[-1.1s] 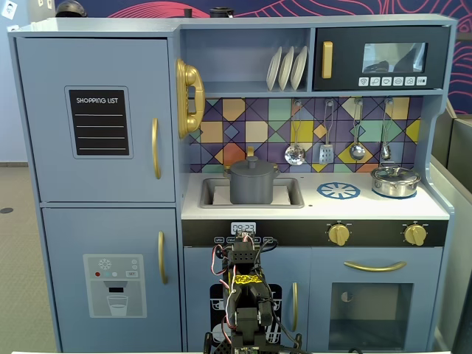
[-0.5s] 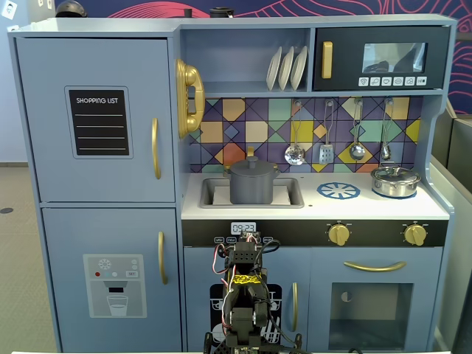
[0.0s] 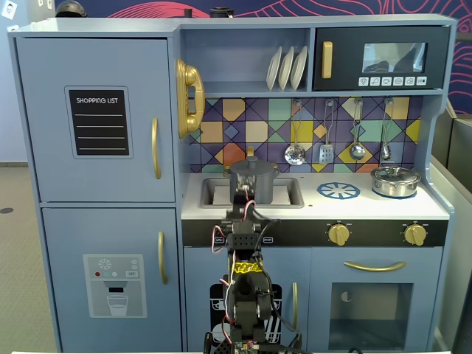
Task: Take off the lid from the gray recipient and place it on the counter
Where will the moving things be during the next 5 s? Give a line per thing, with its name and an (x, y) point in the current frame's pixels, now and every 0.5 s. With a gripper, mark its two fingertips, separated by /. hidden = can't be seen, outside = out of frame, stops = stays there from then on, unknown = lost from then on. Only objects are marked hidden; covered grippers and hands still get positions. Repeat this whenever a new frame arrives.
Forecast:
gray pot lid: (252, 166) (252, 166) (252, 166) (252, 166) (252, 166) (252, 166) (252, 165) (268, 160) (306, 159) (325, 184) (329, 198)
black robot gripper: (240, 203)/(248, 203) (240, 173)/(250, 173) (244, 159)/(257, 159) (246, 157)/(259, 157) (247, 158)/(260, 158) (247, 159)/(258, 159) (249, 159)/(256, 159) (265, 153)/(272, 154) (301, 152)/(309, 153) (321, 176)/(328, 178) (320, 191)/(328, 192)

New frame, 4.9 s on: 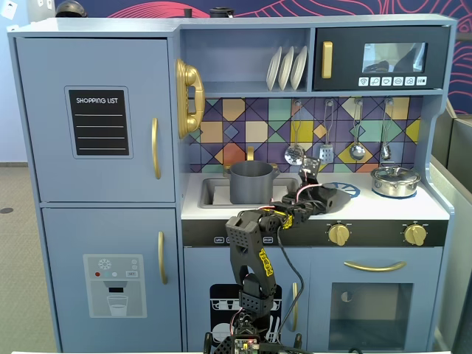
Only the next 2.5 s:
black robot gripper: (324, 190)/(332, 192) (303, 192)/(311, 194) (282, 194)/(291, 196) (260, 196)/(271, 198) (250, 227)/(259, 228) (240, 257)/(247, 257)

